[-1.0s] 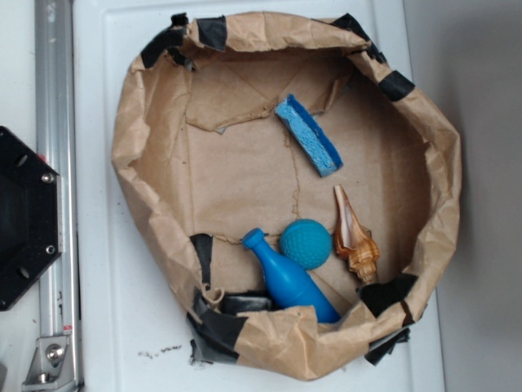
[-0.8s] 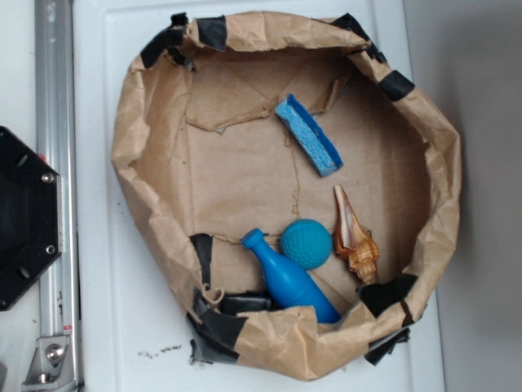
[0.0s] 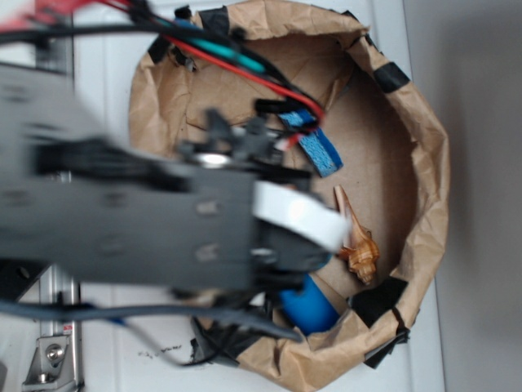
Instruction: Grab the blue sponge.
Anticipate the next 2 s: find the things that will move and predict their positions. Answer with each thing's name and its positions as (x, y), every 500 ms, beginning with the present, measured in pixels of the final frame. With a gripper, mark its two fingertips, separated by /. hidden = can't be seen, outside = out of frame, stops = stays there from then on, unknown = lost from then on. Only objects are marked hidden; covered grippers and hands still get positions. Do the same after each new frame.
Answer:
black robot gripper: (249, 167)/(245, 253) (303, 133)/(268, 175) (325, 127)/(285, 153) (327, 131)/(298, 152) (324, 136)/(305, 154)

